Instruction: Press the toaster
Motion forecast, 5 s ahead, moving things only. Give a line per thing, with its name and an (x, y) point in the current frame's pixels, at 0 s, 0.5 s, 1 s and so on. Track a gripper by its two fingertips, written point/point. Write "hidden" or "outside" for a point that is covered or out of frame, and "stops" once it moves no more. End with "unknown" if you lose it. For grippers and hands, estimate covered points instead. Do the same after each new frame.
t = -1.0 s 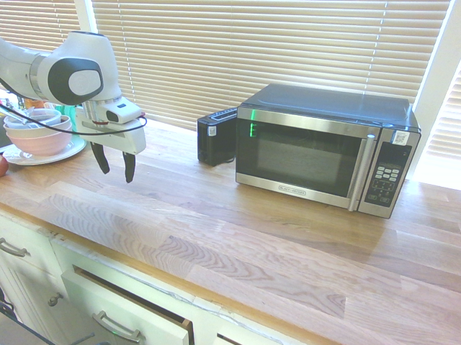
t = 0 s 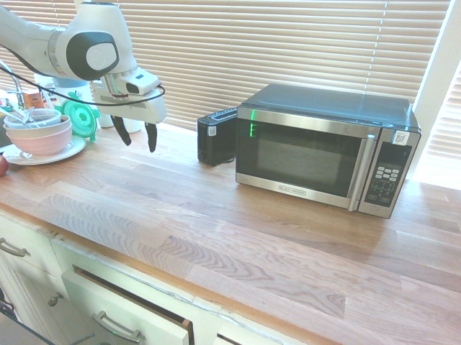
gripper: (153, 148)/(130, 142) (166, 123)/(144, 119) (188, 113)/(166, 109) (200, 106)/(179, 103) (214, 112)/(191, 109) (214, 113)/(197, 110) (203, 110)/(196, 109) (199, 111)/(198, 111) (193, 111)/(193, 111) (193, 107)/(193, 107) (199, 107)/(199, 107)

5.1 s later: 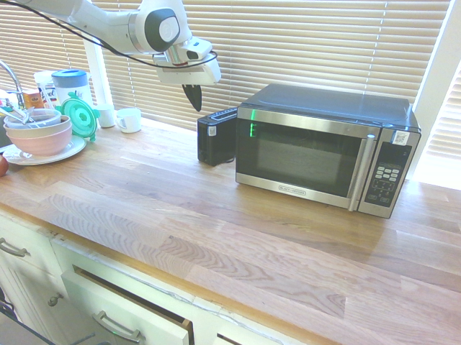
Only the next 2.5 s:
gripper: (199, 107)/(199, 107) (203, 116)/(203, 116) (204, 119)/(204, 119) (206, 128)/(206, 128) (206, 137)/(206, 137) (205, 137)/(205, 137)

